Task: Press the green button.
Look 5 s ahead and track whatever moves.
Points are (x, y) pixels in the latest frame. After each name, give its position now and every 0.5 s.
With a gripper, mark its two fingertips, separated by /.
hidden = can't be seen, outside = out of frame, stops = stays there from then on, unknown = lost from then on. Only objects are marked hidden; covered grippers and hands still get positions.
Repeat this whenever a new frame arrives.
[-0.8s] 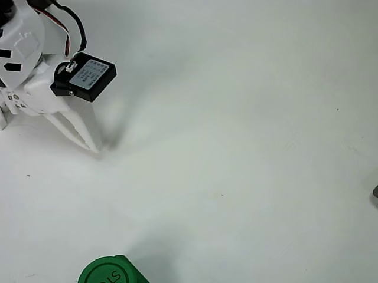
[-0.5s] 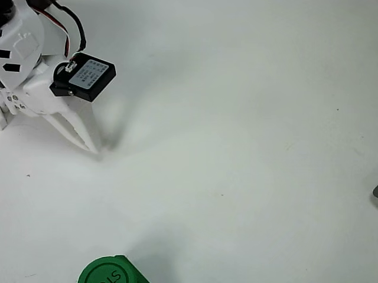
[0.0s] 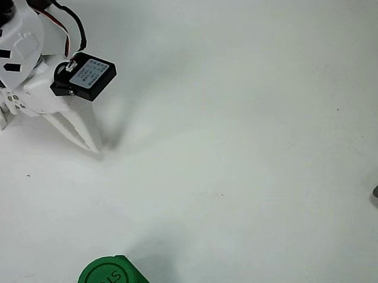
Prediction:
green button: (111, 274) (111, 274) (111, 274) (111, 274) (111, 274) (111, 274) (111, 274) hidden hidden hidden (123, 274)
white robot gripper: (99, 152)/(91, 150) (100, 150)/(93, 148) (89, 139)/(81, 136) (82, 145)/(74, 141) (89, 177)/(81, 173) (99, 218)/(91, 212) (109, 258)/(102, 252) outside outside outside (119, 237)/(110, 232)

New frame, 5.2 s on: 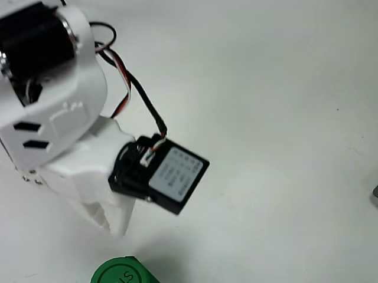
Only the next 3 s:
white robot gripper: (119, 237)/(110, 232) (102, 102)/(91, 98) (89, 33)/(81, 38) (116, 59)/(108, 65) (135, 137)/(126, 138) (108, 152)/(99, 150) (100, 152)/(92, 149)

